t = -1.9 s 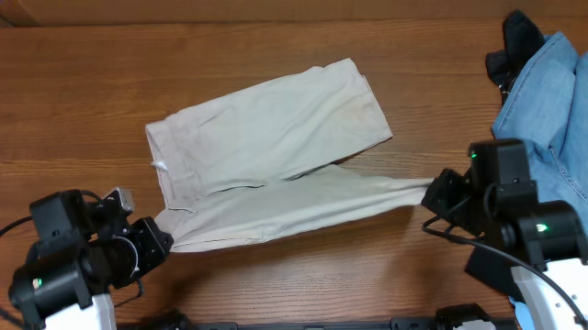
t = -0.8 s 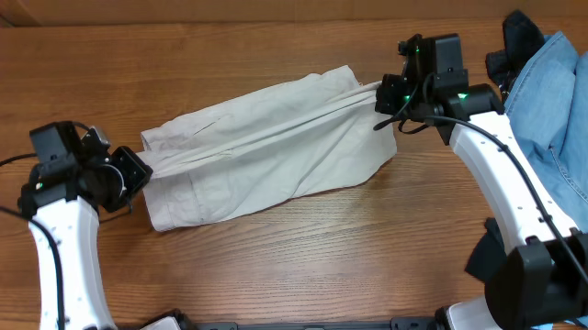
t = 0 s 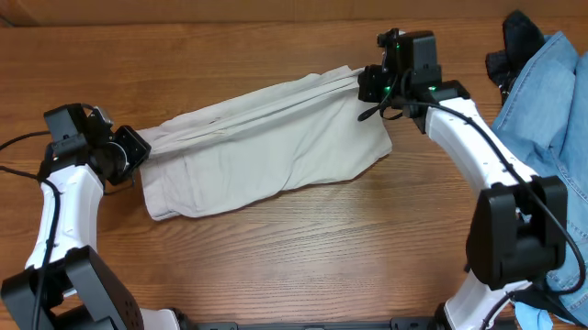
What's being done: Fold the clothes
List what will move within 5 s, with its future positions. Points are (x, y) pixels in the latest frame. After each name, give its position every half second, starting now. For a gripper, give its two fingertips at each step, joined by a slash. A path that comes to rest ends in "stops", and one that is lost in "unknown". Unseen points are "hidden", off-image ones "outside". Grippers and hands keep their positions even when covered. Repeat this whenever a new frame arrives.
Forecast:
beige shorts: (266, 146) (261, 144) (255, 142) (254, 142) (255, 144) (262, 157) (266, 166) (266, 166) (266, 166) (266, 166) (273, 157)
robot's left gripper: (145, 148)/(145, 147) (115, 151)/(128, 135) (132, 151)/(144, 138) (176, 162)/(193, 153) (180, 179)/(199, 169) (168, 199)/(193, 187) (165, 195)/(189, 183) stops
robot's right gripper: (362, 79)/(363, 79) (360, 75)/(382, 77) (361, 110)/(378, 112) (352, 125)/(384, 128) (350, 141)/(367, 142) (372, 185)/(372, 186) (375, 181)/(385, 183) (367, 132)/(386, 131) (352, 129)/(370, 123) (359, 118)/(359, 118) (377, 96)/(379, 96)

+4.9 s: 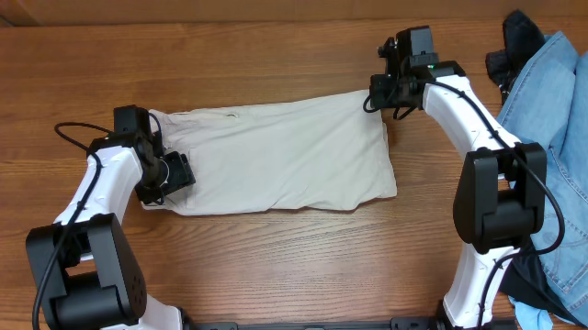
beige shorts: (273, 157) (272, 158) (271, 159) (271, 159) (272, 159) (277, 158) (253, 157) (238, 156) (238, 155) (241, 155) (249, 153)
robot's left gripper: (166, 192)/(191, 180) (165, 192)/(192, 180) (138, 156)/(177, 140) (133, 164)/(170, 145) (163, 164)/(185, 151) (179, 161)/(180, 160) (152, 156)/(153, 155) (147, 128)/(148, 127) (163, 125)/(164, 124) (177, 119)/(178, 119) (188, 118)/(189, 117)
robot's right gripper: (377, 95)/(377, 95) (386, 109)/(394, 109) (379, 109)/(388, 110) (318, 130)/(327, 127) (318, 131)/(329, 128) (318, 130)/(330, 126) (306, 139)/(312, 137) (260, 163)/(265, 161) (239, 178)/(243, 176) (213, 181)/(216, 179) (290, 139)/(297, 138)

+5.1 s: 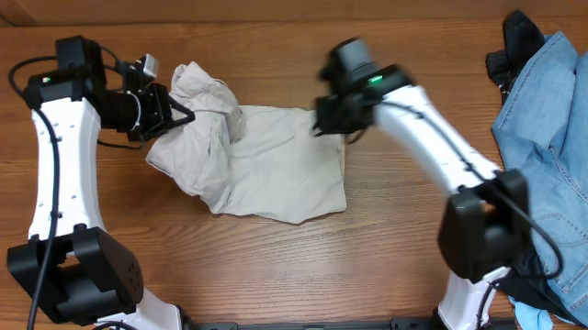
beige shorts: (251, 153) (273, 155) (286, 157) (290, 161) (290, 162) (290, 162) (300, 167) (324, 168) (338, 164) (340, 166) (340, 171)
robot's left gripper: (192, 117)/(193, 116) (235, 118)/(238, 117) (263, 119)/(269, 117) (268, 116)/(271, 115) (251, 117)/(259, 115) (243, 135)/(255, 133) (241, 143)/(257, 139) (252, 131)/(272, 128) (265, 90)/(289, 90) (276, 132)/(277, 132) (268, 186)/(268, 186)
robot's right gripper: (319, 127)/(325, 127) (361, 133)/(367, 133) (363, 140)/(369, 140) (355, 156)/(360, 156) (356, 156)/(368, 157) (318, 156)/(334, 155) (324, 180)/(324, 180) (355, 178)/(356, 178) (372, 173)/(372, 173) (371, 172)/(372, 172) (374, 149)/(377, 149)

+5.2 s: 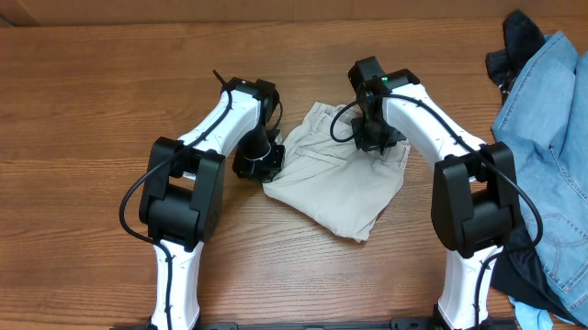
beige shorts: (341, 171) (350, 168) (352, 168) (352, 168) (352, 168) (276, 153) (172, 134) (110, 125) (106, 124) (104, 125) (94, 128)
robot's left gripper: (268, 187)/(268, 187) (255, 188)/(271, 188) (257, 143)/(297, 145) (288, 114)/(323, 117) (307, 135)/(338, 140) (310, 154)/(310, 154) (134, 124)/(136, 124) (69, 114)/(70, 114) (41, 94)/(90, 85) (158, 70)/(201, 75) (152, 134)/(190, 132)
robot's right gripper: (374, 146)/(380, 145) (382, 138)/(390, 136) (395, 121)/(419, 119) (396, 125)/(420, 123) (394, 126)/(418, 124) (394, 126)/(418, 124) (395, 126)/(418, 124) (392, 127)/(415, 125) stops

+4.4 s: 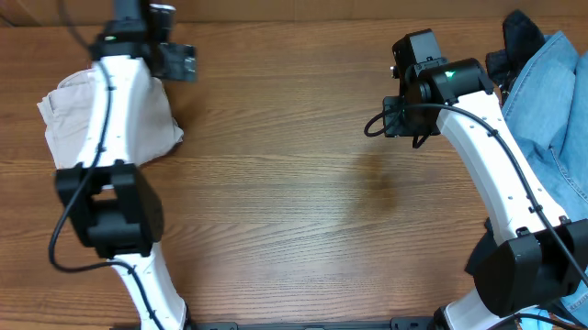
beige shorts: (106, 125) (95, 128) (85, 131) stops
robot's left gripper: (148, 64)/(192, 68) (155, 127)/(194, 127) (120, 155)/(161, 144) (141, 129)/(184, 123) (172, 121)/(219, 120) (153, 135)/(207, 134) (129, 190)/(189, 193) (131, 226)/(190, 229) stops
robot's right gripper: (390, 127)/(413, 126) (390, 128)/(413, 126) (390, 127)/(413, 126) (367, 118)/(413, 116) (365, 99)/(410, 100) (387, 108)/(437, 110) (413, 169)/(463, 172) (413, 183)/(464, 187) (415, 187)/(466, 190) (423, 189)/(471, 190) (425, 180)/(475, 178)

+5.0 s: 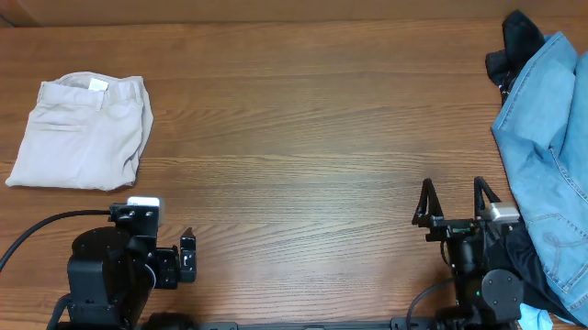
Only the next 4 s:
robot's left gripper: (132, 228)/(191, 231) (132, 228)/(191, 231) (132, 228)/(191, 231) (132, 228)/(191, 231) (137, 225)/(194, 227) (156, 193)/(207, 195) (161, 192)/(211, 196) stops

